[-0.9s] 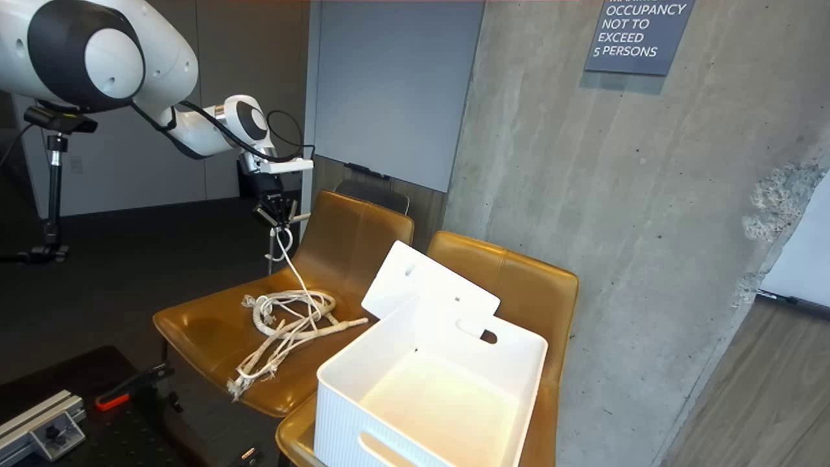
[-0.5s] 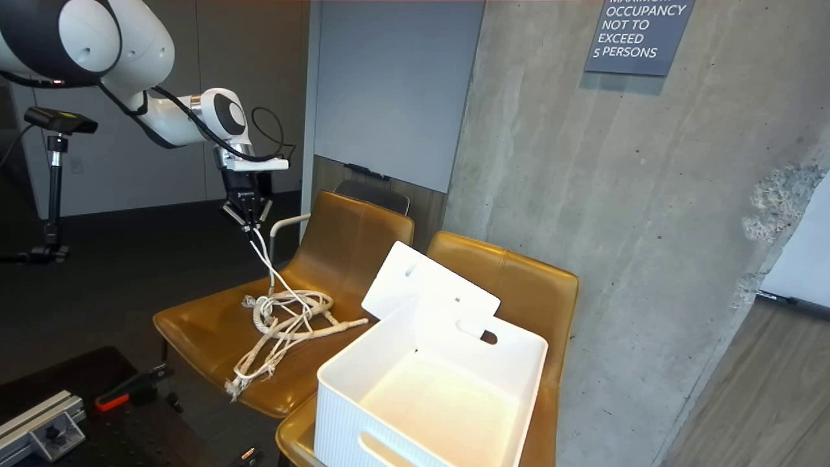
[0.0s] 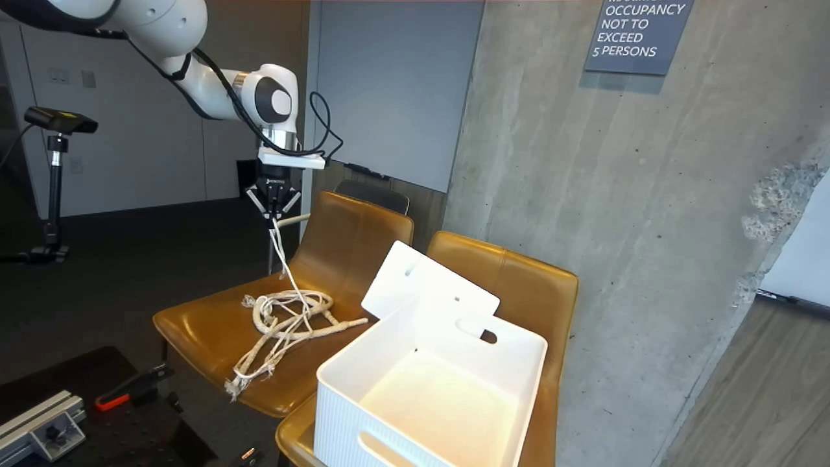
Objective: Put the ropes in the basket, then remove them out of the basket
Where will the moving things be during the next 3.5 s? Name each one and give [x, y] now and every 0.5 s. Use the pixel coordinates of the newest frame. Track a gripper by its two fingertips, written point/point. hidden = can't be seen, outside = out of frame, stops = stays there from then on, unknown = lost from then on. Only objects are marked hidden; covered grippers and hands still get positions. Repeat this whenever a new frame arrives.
gripper: [274, 228]/[273, 228] [274, 232]/[273, 232] [289, 231]/[282, 231] [310, 229]/[283, 232] [318, 225]/[281, 227] stops

